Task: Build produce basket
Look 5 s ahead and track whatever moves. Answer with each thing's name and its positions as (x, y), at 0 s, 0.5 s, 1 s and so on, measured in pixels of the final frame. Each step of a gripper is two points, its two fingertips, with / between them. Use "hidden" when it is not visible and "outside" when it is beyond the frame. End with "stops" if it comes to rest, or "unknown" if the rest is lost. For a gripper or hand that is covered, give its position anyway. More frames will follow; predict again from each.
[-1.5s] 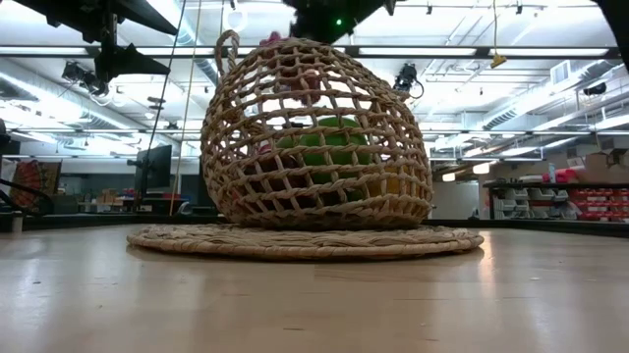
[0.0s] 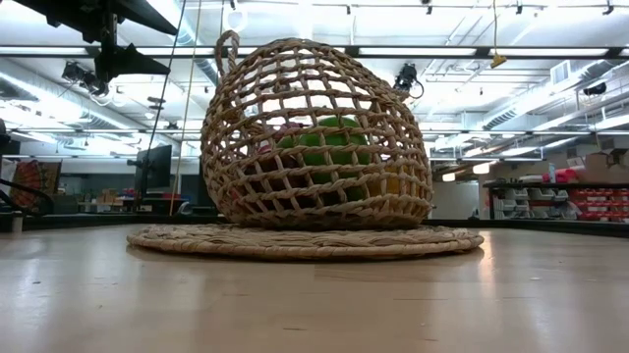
robot's left gripper: (173, 74)/(180, 36) (173, 74)/(180, 36) (172, 74)/(180, 36) (173, 74)/(180, 37) (153, 177)/(164, 158) (153, 191)/(163, 174) stops
robot's right gripper: outside outside outside/(471, 37) (486, 33)/(474, 82) (483, 51)/(471, 97) (488, 83)/(472, 116) stops

